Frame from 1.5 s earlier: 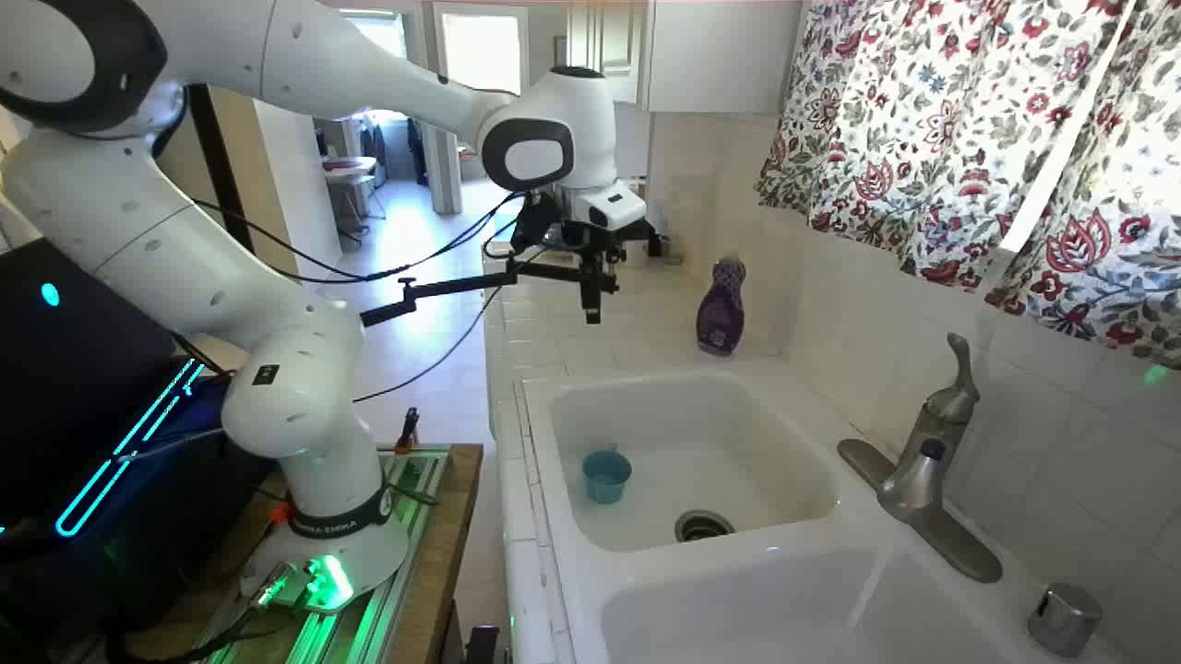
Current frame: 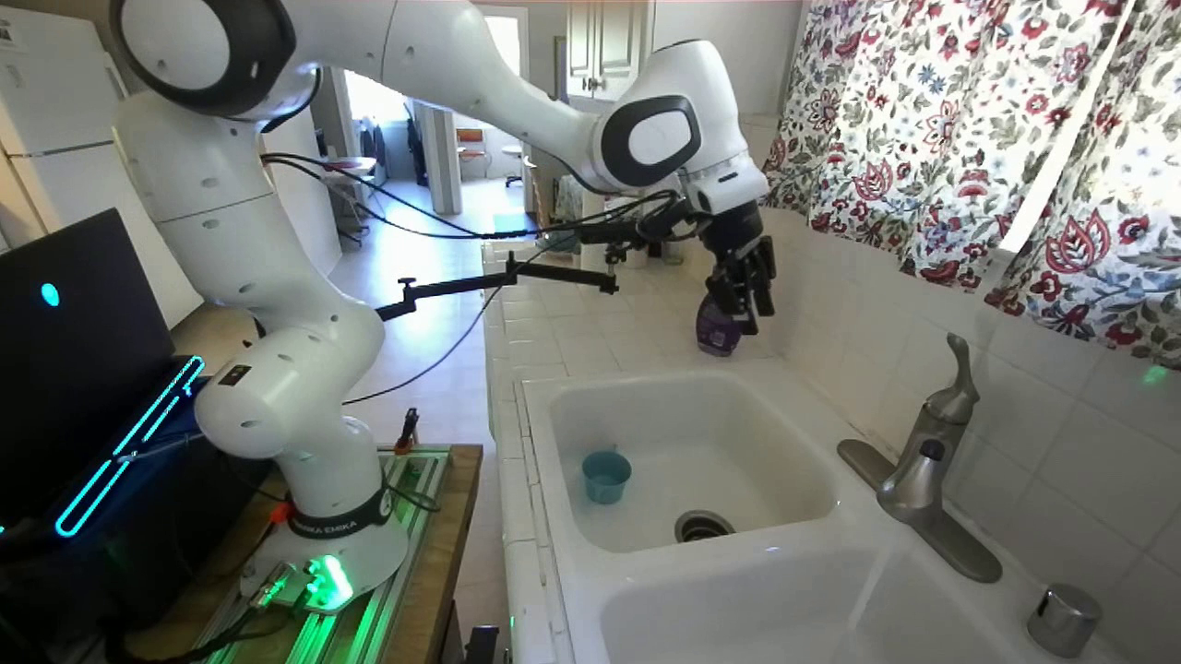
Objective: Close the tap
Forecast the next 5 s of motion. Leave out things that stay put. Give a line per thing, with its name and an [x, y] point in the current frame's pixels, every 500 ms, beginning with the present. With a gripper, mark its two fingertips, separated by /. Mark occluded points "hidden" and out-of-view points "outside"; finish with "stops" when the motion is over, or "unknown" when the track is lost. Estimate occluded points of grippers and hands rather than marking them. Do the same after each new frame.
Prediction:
gripper: [751, 332]/[767, 314] [851, 330]/[853, 328] [928, 317]/[929, 317] [963, 319]/[963, 319] [977, 331]/[978, 331] [974, 341]/[974, 341] [953, 347]/[953, 347] [922, 351]/[923, 351] [861, 333]/[865, 330] [740, 273]/[767, 259] [663, 281]/[690, 262]

